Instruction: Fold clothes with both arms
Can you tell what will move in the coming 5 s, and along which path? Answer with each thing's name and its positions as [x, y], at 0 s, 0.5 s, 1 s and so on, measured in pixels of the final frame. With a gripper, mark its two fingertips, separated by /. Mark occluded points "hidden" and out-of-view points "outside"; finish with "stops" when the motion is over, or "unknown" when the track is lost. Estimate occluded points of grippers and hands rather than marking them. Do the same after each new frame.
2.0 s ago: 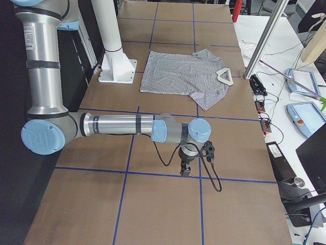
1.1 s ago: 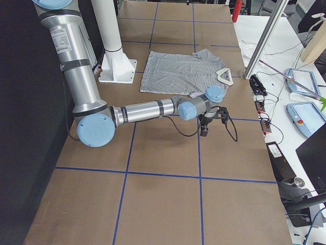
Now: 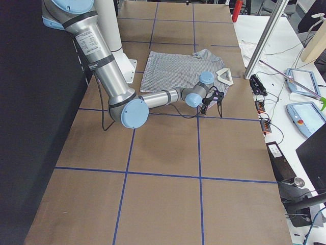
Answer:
robot's left gripper: [189, 4]/[187, 6] [189, 4]/[187, 6] [189, 4]/[186, 6] [189, 4]/[186, 6] [189, 4]/[187, 6] [190, 4]/[188, 6] [199, 14]/[197, 16] [206, 32]/[206, 36] [206, 46]/[207, 50] [206, 48]/[206, 52] [207, 50]/[207, 51]
robot's right gripper: [208, 104]/[205, 114] [205, 105]/[202, 113] [205, 106]/[204, 109] [205, 99]/[205, 99] [210, 83]/[210, 83] [208, 79]/[207, 81] [208, 67]/[206, 76] [202, 70]/[200, 80] [202, 71]/[200, 82] stops

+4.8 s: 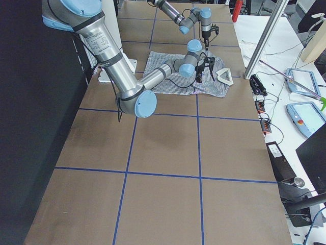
robot's left gripper: [206, 49]/[206, 51] [207, 50]/[207, 50] [207, 48]/[207, 50] [206, 48]/[207, 51] [205, 49]/[206, 52] [206, 52]/[206, 52] [207, 53]/[207, 53] [205, 62]/[205, 62] [207, 60]/[208, 62] [196, 46]/[196, 48] [188, 44]/[188, 45]
robot's right gripper: [203, 72]/[200, 82] [203, 73]/[201, 84] [204, 73]/[202, 84] [204, 74]/[202, 84] [204, 74]/[202, 84] [204, 75]/[201, 86] [204, 74]/[202, 85] [206, 74]/[203, 85] [206, 73]/[203, 83] [184, 69]/[180, 79] [154, 76]/[148, 84]

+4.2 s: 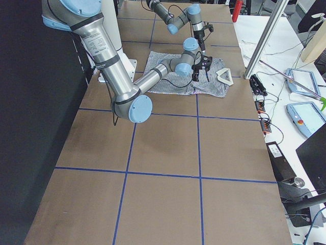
striped polo shirt: [185, 75] [185, 75] [185, 75] [185, 75] [185, 75] [185, 75] [185, 75] [185, 75] [183, 75] [180, 74] [177, 74]
robot's left gripper: [203, 54]/[204, 56] [191, 44]/[191, 46] [186, 43]/[187, 45] [184, 45]/[184, 47] [183, 45]/[183, 47] [181, 45]/[181, 47] [166, 49]/[166, 52] [155, 51]/[155, 54] [153, 51]/[153, 54] [152, 52]/[152, 53] [142, 51]/[142, 51]
robot's right gripper: [201, 70]/[197, 81] [170, 70]/[164, 79] [147, 80]/[141, 86] [145, 85]/[138, 91] [144, 88]/[139, 92] [142, 90]/[142, 90] [142, 87]/[142, 87] [142, 87]/[142, 87] [142, 87]/[142, 87] [142, 87]/[142, 87] [136, 84]/[135, 84]

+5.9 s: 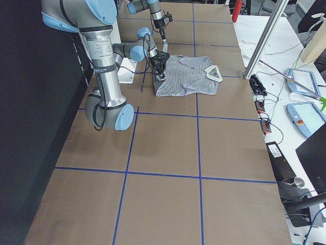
striped polo shirt: [185, 75] [191, 75] [197, 74] [197, 74] [197, 75] [197, 75] [197, 75] [197, 75] [197, 75] [183, 79] [167, 84]
robot's left gripper: [163, 44]/[163, 45] [193, 43]/[193, 43] [208, 48]/[208, 48] [210, 49]/[210, 50] [210, 48]/[211, 50] stops
robot's right gripper: [162, 78]/[162, 78] [191, 83]/[191, 83] [210, 89]/[210, 89] [216, 91]/[215, 91] [216, 89]/[215, 91] [206, 81]/[201, 90] [191, 81]/[185, 90] [184, 87]/[178, 95] [181, 92]/[179, 94] [172, 87]/[172, 87] [140, 85]/[140, 85]

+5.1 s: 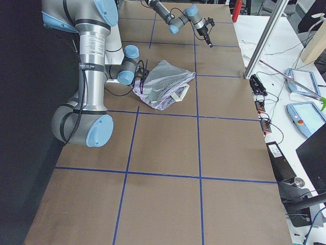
striped polo shirt: [164, 85] [162, 86] [162, 86] [162, 86] [161, 86] [165, 84] [172, 78] [179, 72] [183, 69] [185, 68] [187, 67]
robot's left gripper: [210, 46]/[211, 48] [195, 46]/[196, 48] [179, 50]/[180, 51] [167, 57]/[169, 59] [162, 60]/[164, 63] [161, 61]/[163, 64] [164, 61]/[164, 61] [182, 51]/[182, 52] [207, 51]/[207, 51] [216, 41]/[217, 43] [213, 36]/[214, 37]
robot's right gripper: [134, 85]/[134, 85] [139, 82]/[134, 90] [161, 83]/[154, 94] [170, 86]/[164, 97] [171, 88]/[165, 98] [171, 87]/[165, 98] [172, 87]/[166, 97] [172, 86]/[167, 96] [174, 83]/[168, 93] [177, 72]/[172, 82] [174, 64]/[169, 72]

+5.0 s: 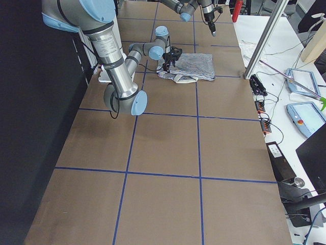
robot's right gripper: [174, 64]/[169, 73] [171, 65]/[168, 72] [170, 67]/[167, 73] [168, 70]/[166, 77] [165, 78]/[164, 85] [166, 80]/[164, 87] [170, 72]/[165, 79] [170, 69]/[164, 75] [168, 70]/[161, 76] [166, 72]/[160, 77] [164, 75]/[163, 76]

